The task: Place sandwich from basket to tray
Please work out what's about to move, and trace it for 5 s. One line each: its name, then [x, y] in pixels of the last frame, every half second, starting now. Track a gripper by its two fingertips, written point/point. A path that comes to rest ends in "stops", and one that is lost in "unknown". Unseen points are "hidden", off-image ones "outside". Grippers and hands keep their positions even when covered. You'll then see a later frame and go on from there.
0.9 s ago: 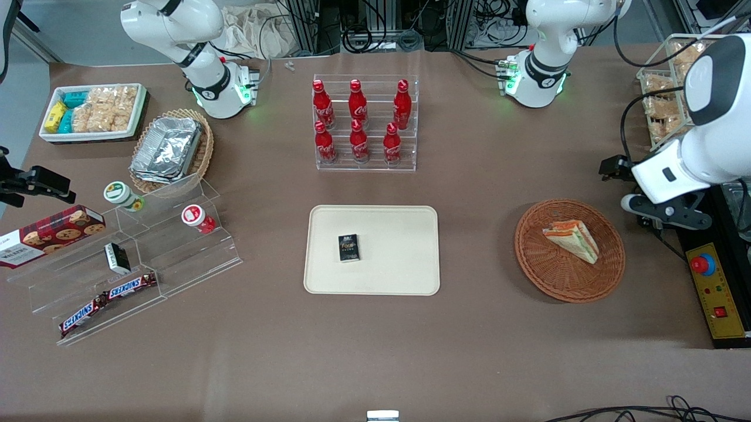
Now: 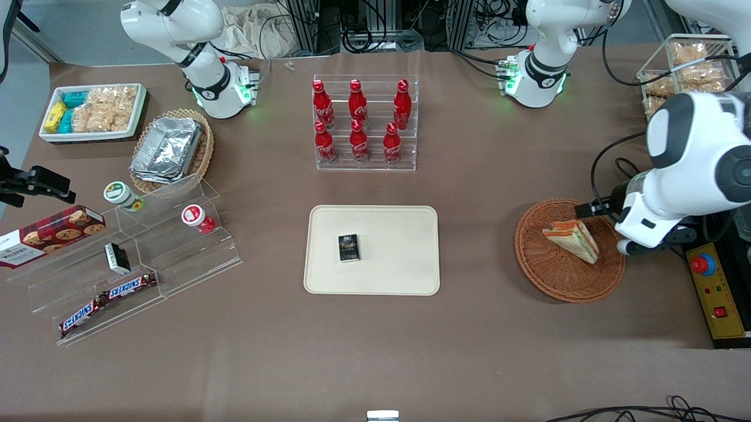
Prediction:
wrapped triangular sandwich: [573, 240] [573, 240] [573, 240] [573, 240] [573, 240] [573, 240] [573, 239] [561, 235] [487, 227] [423, 255] [416, 262]
gripper: [582, 213]/[620, 203] [582, 229]/[604, 202] [582, 236]/[588, 205] [584, 239]/[588, 208] [582, 246]/[588, 214] [574, 244]/[581, 214] [574, 239]/[578, 223] [577, 230]/[579, 224] [489, 211]/[495, 208] [420, 243]/[425, 241] [419, 249]/[428, 246]

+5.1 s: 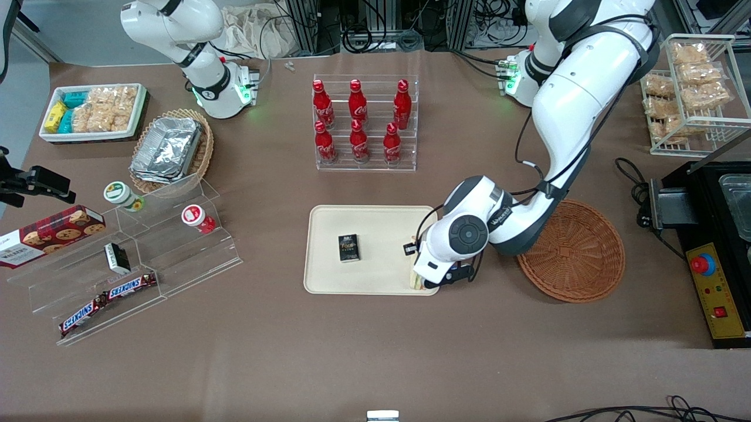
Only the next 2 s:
gripper: [418, 250]/[430, 247] [426, 253]/[457, 241] [492, 232]/[530, 223] [535, 193]/[577, 190] [570, 176]/[613, 179]

